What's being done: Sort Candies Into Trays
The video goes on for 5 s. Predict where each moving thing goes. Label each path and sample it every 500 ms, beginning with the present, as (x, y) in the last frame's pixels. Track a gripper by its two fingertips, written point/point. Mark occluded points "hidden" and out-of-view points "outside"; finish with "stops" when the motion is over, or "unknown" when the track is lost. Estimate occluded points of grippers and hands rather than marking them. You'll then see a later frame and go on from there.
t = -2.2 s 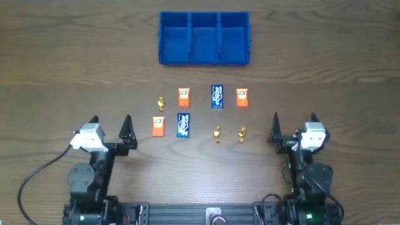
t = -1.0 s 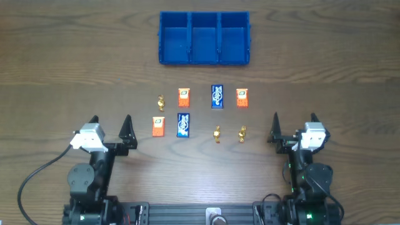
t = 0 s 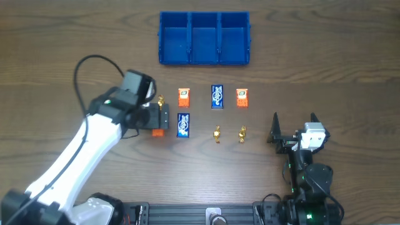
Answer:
orange Tic Tac box: (158, 127) (158, 127) (159, 125) (163, 101) (170, 49) (174, 40) (174, 49) stops
robot's left gripper: (142, 111)/(171, 113) (149, 119)/(175, 119) (158, 121)/(170, 120) (162, 107)/(172, 106) (168, 23)/(180, 21) (172, 26)/(184, 26) (168, 35)/(200, 36) (178, 94)/(203, 94) (186, 98)/(195, 98) (183, 49)/(193, 49) (172, 33)/(181, 32)

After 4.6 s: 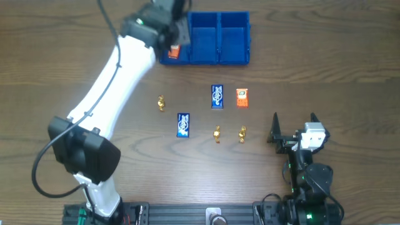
orange Tic Tac box: (242, 97) (242, 97) (242, 97) (242, 97) hidden hidden hidden hidden hidden hidden (181, 50)
robot's left gripper: (176, 26)/(186, 25) (173, 32)/(182, 32) (175, 25)/(206, 26) (236, 91)/(264, 94) (243, 99)/(260, 100) (246, 98)/(255, 99) (195, 25)/(207, 24) (170, 30)/(180, 30) (172, 29)/(186, 29) outside (79, 49)/(121, 51)

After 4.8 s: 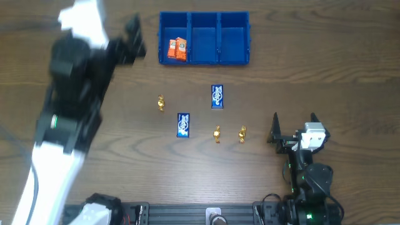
blue Eclipse gum pack: (183, 125) (183, 125) (183, 125) (183, 125) (183, 125) (183, 125) (183, 125) (183, 125) (185, 122) (188, 119) (191, 116)
robot's left gripper: (103, 11)/(144, 10) (75, 92)/(114, 94) (101, 109)/(134, 115) stops
robot's right gripper: (277, 113)/(311, 113) (277, 113)/(311, 113) (277, 113)/(311, 113) (277, 113)/(311, 113) (277, 113)/(311, 113) (278, 110)/(311, 112) (234, 87)/(265, 86) (173, 113)/(203, 109) (171, 126)/(199, 124) (180, 124)/(190, 124) (189, 94)/(198, 94)

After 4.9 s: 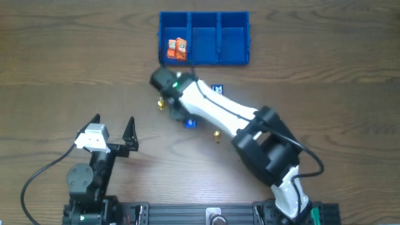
blue Eclipse gum pack: (191, 116) hidden hidden hidden hidden hidden hidden (209, 47) (209, 47) (209, 47) hidden
blue Eclipse gum pack: (217, 96) (217, 96) (217, 96) (217, 96) (217, 96) hidden hidden hidden hidden (196, 47) hidden
robot's right gripper: (187, 116)/(195, 115) (203, 8)/(213, 9) (200, 29)/(209, 29) (193, 31)/(216, 30) (204, 66)/(230, 65) (210, 95)/(229, 95) (213, 96)/(220, 97) (203, 20)/(213, 20) (199, 34)/(208, 33) (195, 32)/(213, 30) (157, 60)/(180, 55)

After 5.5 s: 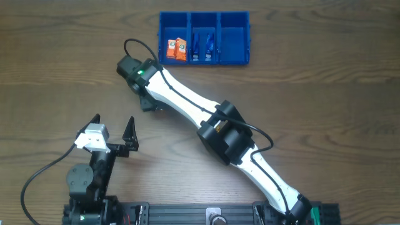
gold-wrapped candy: (161, 103) (161, 103) (171, 93) (216, 46) (232, 34) hidden hidden (234, 58) stops
robot's right gripper: (155, 105)/(172, 103) (161, 104)/(170, 103) (164, 99)/(168, 99) (237, 14)/(241, 15) (232, 28)/(237, 29) (227, 47)/(246, 48) (207, 128)/(224, 129) (211, 132)/(225, 133) (216, 133)/(221, 133) (230, 71)/(235, 72) (239, 20)/(243, 20)

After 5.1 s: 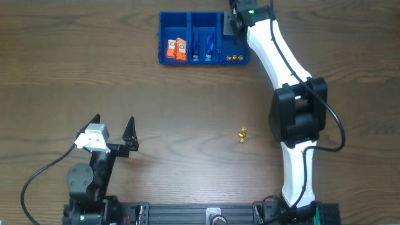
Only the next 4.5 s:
gold-wrapped candy: (242, 134) (242, 134) (242, 134) (243, 134) hidden hidden hidden (230, 51) stops
robot's right gripper: (236, 23)/(241, 23) (228, 32)/(245, 32) (232, 123)/(250, 123) (238, 133)/(249, 134) (241, 135)/(245, 135) (241, 37)/(246, 37) (232, 20)/(245, 20) outside (299, 66)/(340, 72) (295, 103)/(332, 108)

